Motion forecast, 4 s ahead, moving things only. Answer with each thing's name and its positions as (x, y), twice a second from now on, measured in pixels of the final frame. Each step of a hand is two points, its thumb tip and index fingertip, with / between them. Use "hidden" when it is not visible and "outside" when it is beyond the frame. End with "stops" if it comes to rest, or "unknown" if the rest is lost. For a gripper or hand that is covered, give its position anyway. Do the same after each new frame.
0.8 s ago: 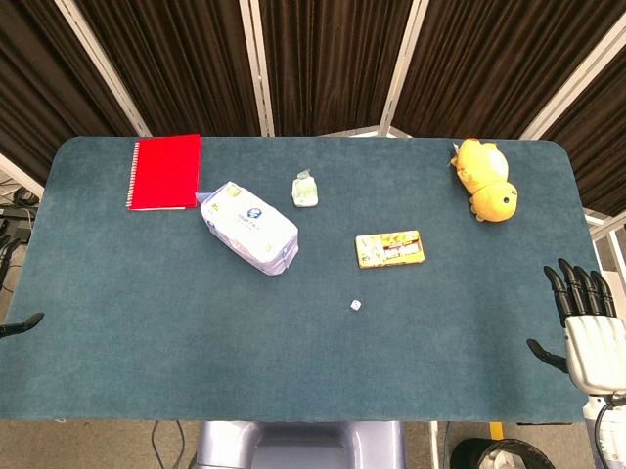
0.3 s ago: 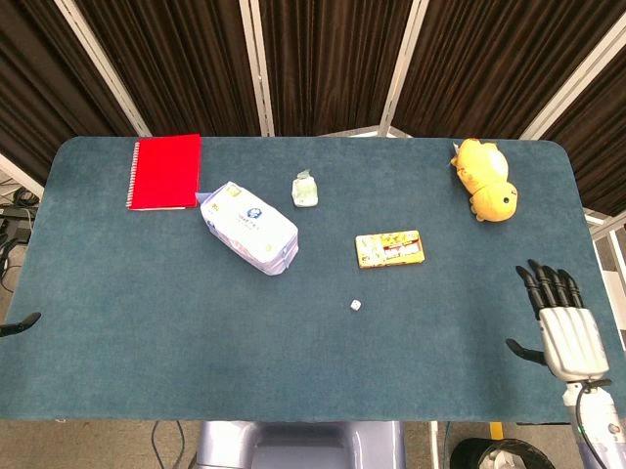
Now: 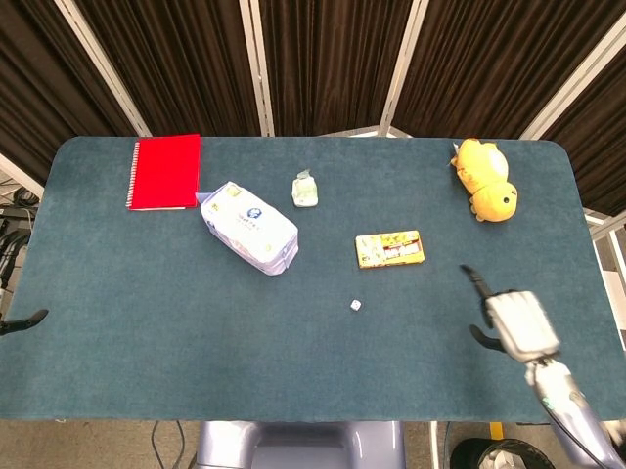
left robot hand: (47, 311)/(28, 236) (48, 308)/(30, 235) (50, 308)/(33, 234) (49, 307)/(31, 233) (52, 309)/(34, 234) (51, 308)/(34, 234) (52, 309)/(36, 235) (52, 309)/(35, 235) (47, 327)/(29, 253)
right robot hand: (471, 327)/(462, 266) (411, 326)/(387, 282) (383, 333)/(355, 295) (376, 338)/(347, 302) (378, 343)/(352, 307) (379, 345)/(352, 306) (377, 357)/(348, 321) (381, 351)/(350, 313) (471, 341)/(467, 273)

